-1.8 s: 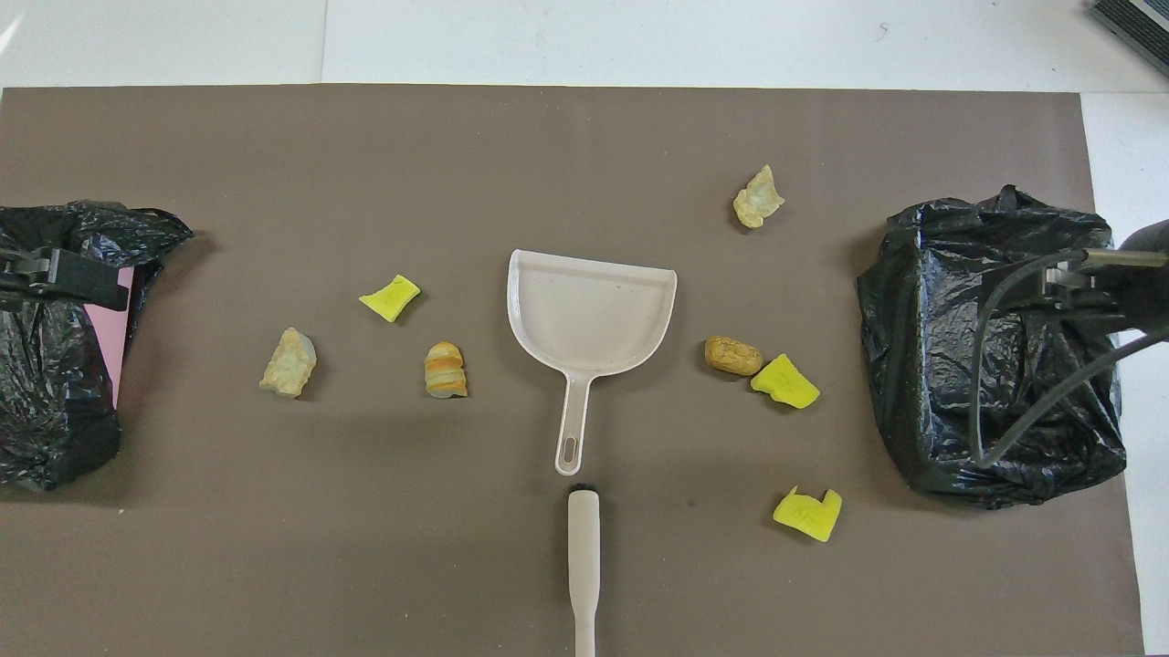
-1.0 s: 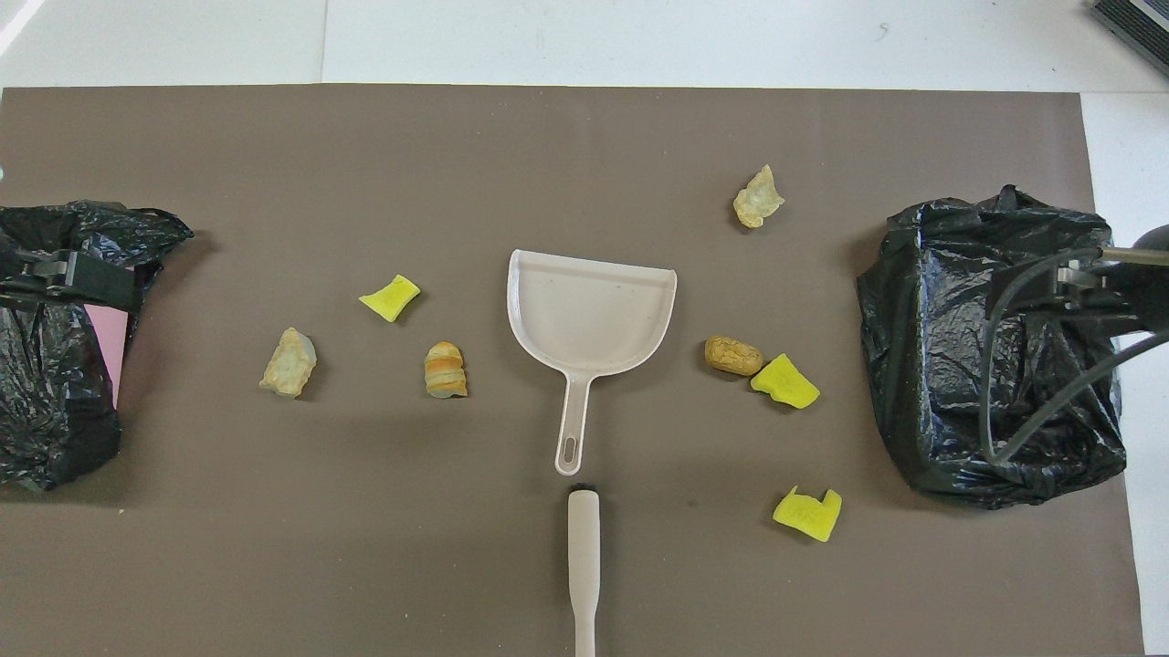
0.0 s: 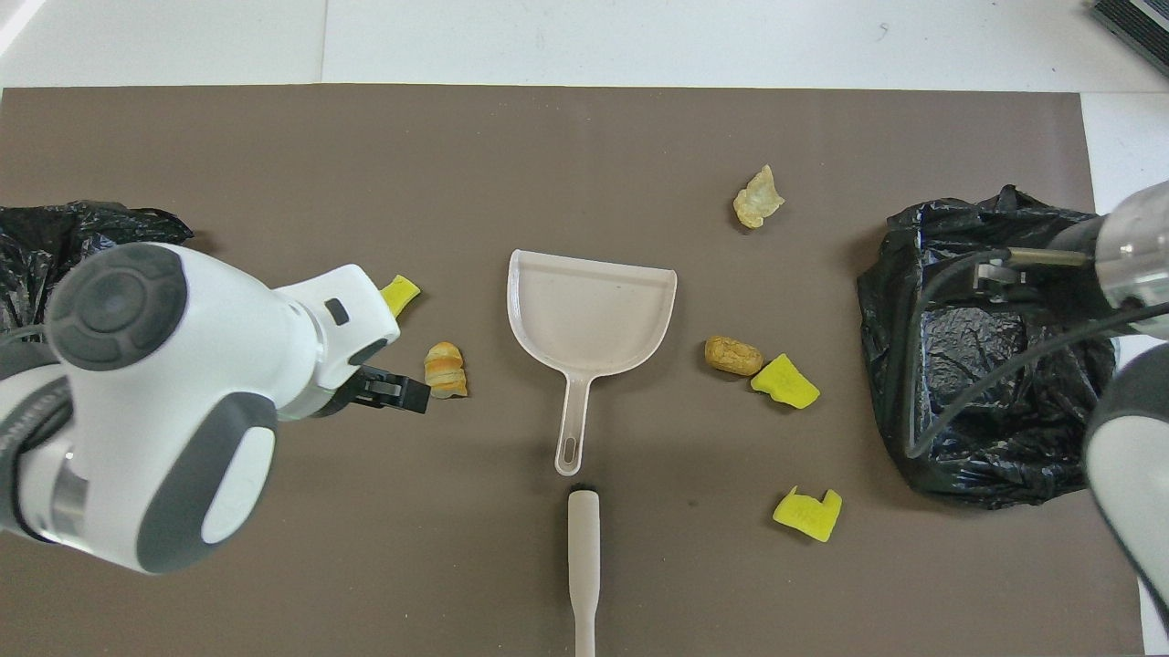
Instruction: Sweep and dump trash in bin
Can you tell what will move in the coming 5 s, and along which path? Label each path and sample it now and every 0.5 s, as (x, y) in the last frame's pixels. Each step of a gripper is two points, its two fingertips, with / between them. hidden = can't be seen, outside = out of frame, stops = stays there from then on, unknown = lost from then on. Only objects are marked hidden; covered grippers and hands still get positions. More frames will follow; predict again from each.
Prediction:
beige dustpan: (588, 334) (588, 334) (588, 334) (588, 334) (588, 334) (581, 336) (579, 322) (576, 312) (603, 329) (613, 344) (608, 350)
beige hand brush: (584, 588) (584, 588) (584, 588) (584, 588) (582, 588) (561, 582) (498, 540) (405, 470) (306, 431) (242, 414) (274, 394)
pale croissant piece: hidden (289, 363) (289, 363) (289, 363) (289, 363) (289, 363) (289, 363) (289, 363) (289, 363) (289, 363) (328, 345)
robot's left gripper: (419, 400)/(340, 384) (553, 512)/(479, 499) (611, 615)/(540, 604) (612, 645)/(543, 634) (599, 644)/(564, 640) (581, 643)/(562, 641) (510, 575)/(491, 577) (437, 500)/(418, 507) (335, 447)/(316, 456) (241, 445)/(221, 451) (292, 432)/(272, 435)
robot's right gripper: (1021, 311)/(918, 297) (787, 304)/(701, 293) (647, 347)/(572, 337) (612, 376)/(545, 367) (607, 394)/(544, 385) (587, 394)/(563, 393) (595, 372)/(571, 373) (637, 351)/(619, 368) (684, 328)/(678, 351) (679, 335)/(677, 358) (672, 339)/(671, 362)

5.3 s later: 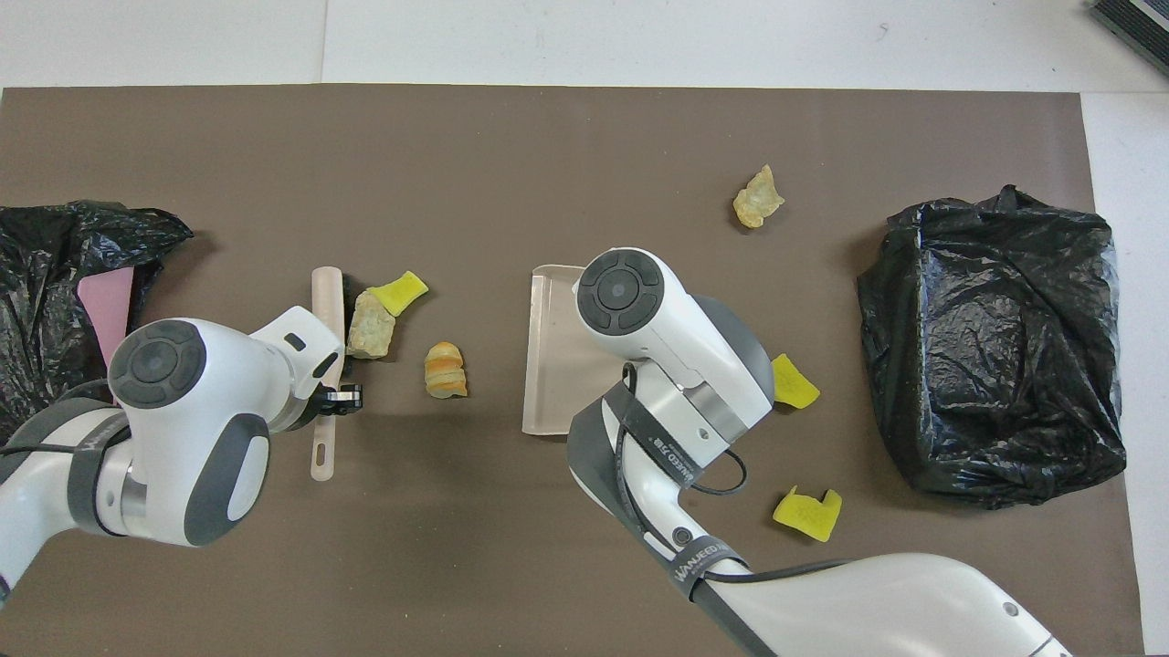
beige hand brush: (327, 369) (428, 375) (520, 382) (465, 337) (410, 300) (438, 319) (483, 364) (469, 407) (451, 444) (489, 440) (522, 418)
pale croissant piece: (371, 325) (469, 328) (579, 362) (597, 369) stops
striped croissant piece: (446, 370) (476, 388) hidden (506, 412) (506, 412) (506, 412) (507, 412) (508, 414) (507, 414) (533, 405) (567, 393)
small yellow sponge scrap: (398, 294) (466, 264) (484, 265) (486, 266) (486, 266) (507, 279) (563, 313) (584, 326) stops
robot's left gripper: (340, 403)/(321, 405) (437, 405)/(419, 405) (549, 431)/(531, 429) (473, 371)/(455, 372) (411, 324)/(394, 323) (438, 362)/(421, 356) (507, 420)/(490, 414) (476, 431)/(457, 431) (468, 488)/(450, 496) (521, 474)/(504, 481) (577, 446)/(560, 453)

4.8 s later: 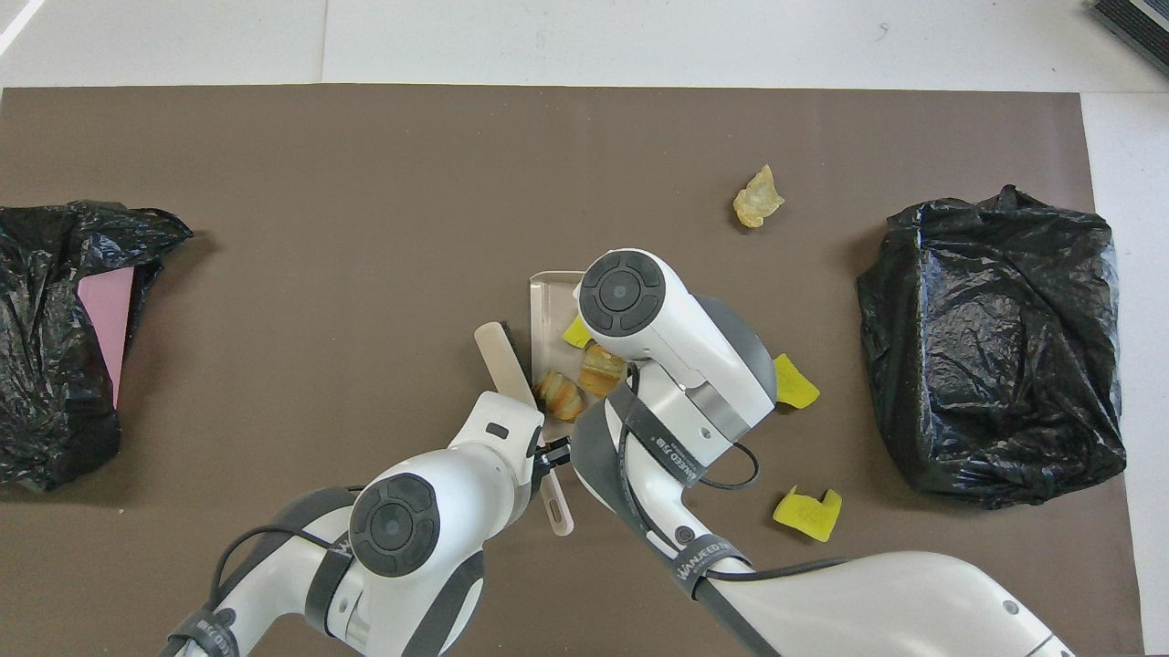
beige dustpan: (612, 356) (612, 356) (681, 307) (790, 267) (956, 268) (1061, 309) (1065, 346) (1073, 372) (1098, 382) (1116, 357) (1066, 308)
beige hand brush: (522, 423) (522, 413) (489, 431) (494, 473) (534, 520) stops
pale croissant piece: (601, 369) (612, 365) (684, 317) (793, 280) (962, 284) (1075, 322) (1078, 353) (1024, 382) (996, 392) (999, 387) (999, 380)
striped croissant piece: (561, 394) (573, 392) (643, 349) (749, 316) (913, 320) (1025, 358) (1028, 393) (994, 426) (977, 439) stops
small yellow sponge scrap: (584, 328) (584, 328) (655, 277) (764, 236) (932, 236) (1044, 275) (1041, 312) (984, 345) (948, 363) (951, 361) (952, 352)
robot's left gripper: (558, 450)/(541, 457) (555, 437)/(539, 445) (476, 450)/(458, 456) (524, 507)/(505, 511) (553, 554)/(529, 558) (543, 483)/(475, 501) (443, 378)/(375, 390) (382, 315)/(308, 325) (355, 278)/(273, 290) (338, 254)/(251, 264) (249, 248)/(157, 259)
robot's right gripper: (676, 337)/(677, 360) (676, 337)/(677, 360) (713, 300)/(713, 323) (867, 245)/(869, 271) (1070, 246)/(1071, 274) outside outside outside outside outside outside

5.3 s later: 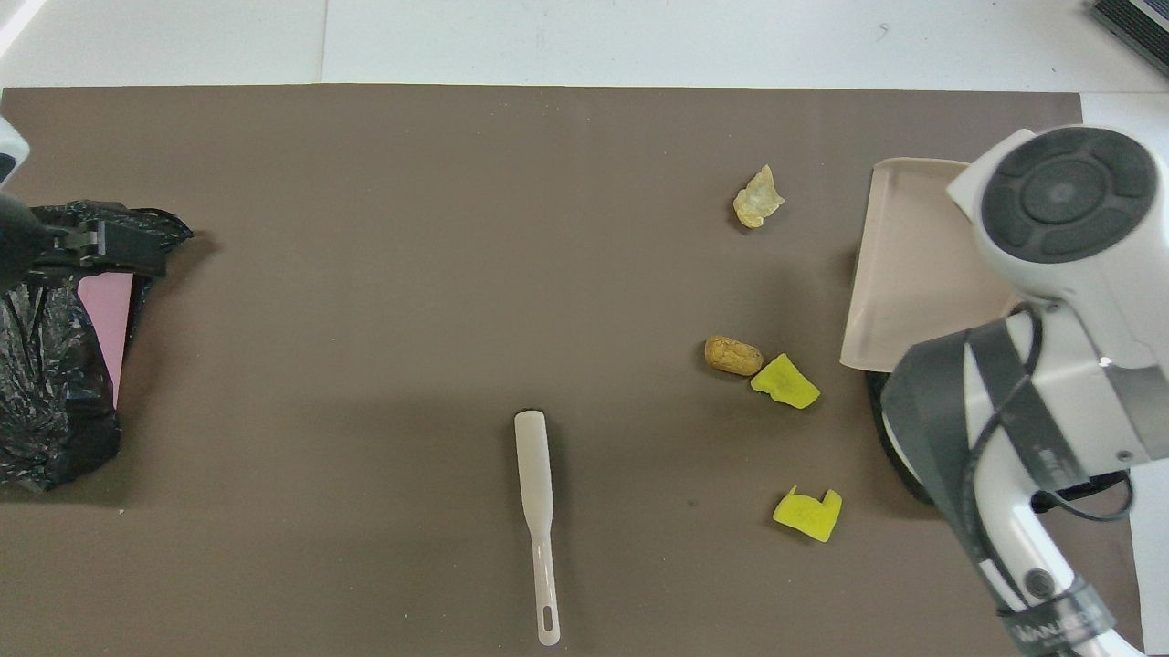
beige dustpan: (961, 274) (787, 247) (649, 246) (575, 277) (538, 289) (528, 293) stops
robot's left gripper: (154, 263)/(56, 273) (103, 297)/outside (106, 308)/(3, 306) (111, 314)/(8, 307) (129, 318)/(27, 309) (134, 319)/(34, 309) (147, 320)/(47, 308) (211, 304)/(118, 287) (318, 291)/(235, 270) (455, 296)/(380, 281) (544, 336)/(475, 330)
robot's right gripper: (1079, 263)/(1074, 295) (859, 265)/(840, 289) (691, 295)/(667, 306) (579, 331)/(555, 334) (559, 336)/(536, 338) (543, 342)/(520, 343) (544, 364)/(483, 369) (562, 498)/(497, 508) (584, 546)/(521, 555) (590, 572)/(530, 580) (584, 581)/(527, 589)

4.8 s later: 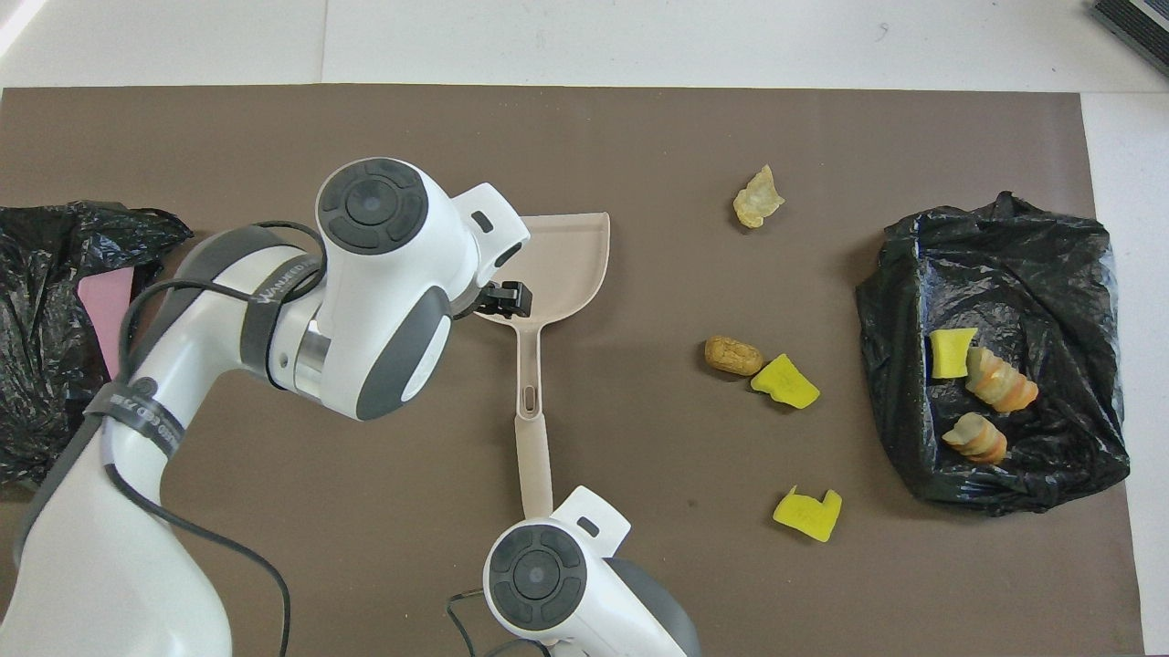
beige dustpan: (528, 296) (528, 296) (528, 296) (505, 266) (472, 252) (470, 273) (508, 326) (547, 380) (558, 390) (569, 391) (577, 383)
beige hand brush: (537, 520) (537, 520) (537, 520) (580, 520) (691, 542) (789, 555) (800, 563) (809, 572) (781, 498) (741, 436) (679, 436)
yellow sponge scrap: (785, 381) (785, 381) (785, 381) (785, 381) (785, 381) (785, 381) (785, 381) (785, 381) (775, 364) (742, 340) (684, 316)
notched yellow sponge scrap: (807, 513) (807, 513) (807, 513) (807, 513) (807, 513) (807, 513) (806, 513) (806, 513) (765, 452) (717, 398) (653, 390)
brown nugget: (732, 356) (732, 356) (732, 356) (732, 356) (732, 356) (732, 356) (732, 356) (732, 356) (721, 351) (690, 346) (639, 340)
robot's left gripper: (507, 307)/(435, 299) (560, 355)/(494, 350) (542, 355)/(514, 353) (510, 333)/(486, 332) (427, 321)/(405, 312) (401, 338)/(385, 321) (408, 367)/(400, 346) (465, 394)/(463, 371) (487, 405)/(484, 382) (494, 412)/(491, 389) (499, 412)/(495, 390)
robot's right gripper: (589, 578)/(529, 586) (571, 591)/(526, 598) (557, 596)/(537, 598) (586, 610)/(565, 609) outside/(670, 651) (762, 633)/(743, 621) (790, 655)/(771, 643) (787, 650)/(768, 636) (754, 582)/(736, 571) (720, 490)/(703, 481) (673, 513)/(654, 509)

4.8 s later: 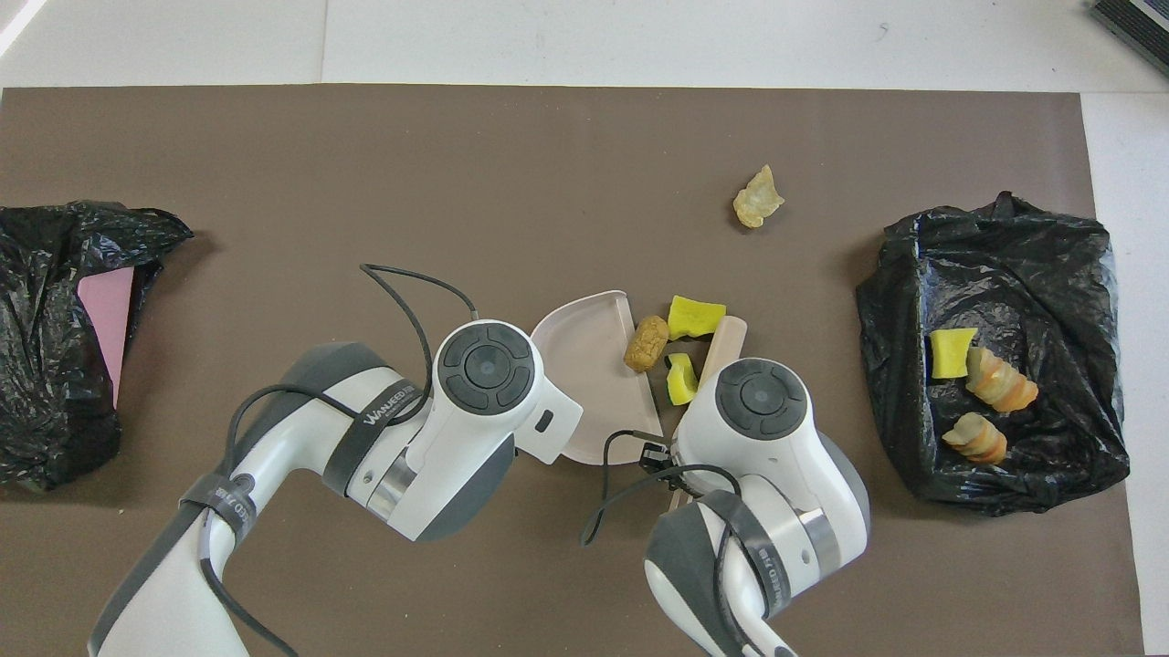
beige dustpan: (577, 385) (575, 380) (565, 374) (558, 373) (557, 378) (557, 380) (557, 379) (555, 376) (549, 363) (503, 331) (441, 296)
beige hand brush: (701, 418) (634, 470) (697, 406) (769, 322) (833, 237) (833, 220) (764, 275) (676, 358) (639, 388) (663, 400) (624, 477)
yellow sponge scrap: (694, 318) (665, 314) (661, 312) (659, 310) (659, 310) (659, 310) (648, 330) (621, 377) (603, 390) (558, 357) (500, 325)
notched yellow sponge scrap: (681, 378) (596, 414) (585, 407) (578, 405) (579, 407) (581, 406) (581, 405) (579, 404) (564, 399) (514, 367) (451, 335)
brown nugget: (647, 343) (625, 334) (610, 325) (595, 320) (586, 321) (584, 321) (583, 320) (575, 323) (544, 322) (498, 289) (438, 252)
pale yellow dumpling piece: (758, 197) (758, 197) (758, 197) (758, 197) (758, 197) (748, 202) (696, 246) (613, 328) (575, 347) (531, 313) (474, 276)
robot's left gripper: (498, 413)/(494, 391) (501, 407)/(496, 385) (497, 392)/(491, 370) (481, 413)/(473, 392) (483, 421)/(473, 401) (488, 425)/(477, 405) (489, 426)/(477, 406) (493, 421)/(482, 401) (487, 405)/(478, 384) (428, 368)/(421, 347) (361, 329)/(355, 307)
robot's right gripper: (696, 488)/(677, 482) (643, 552)/(623, 550) (682, 513)/(661, 513) (798, 394)/(777, 397) (882, 291)/(861, 297) (860, 281)/(841, 289) (787, 318)/(770, 327) (708, 425)/(691, 435) (687, 448)/(670, 457) (698, 474)/(677, 479) (631, 566)/(609, 565)

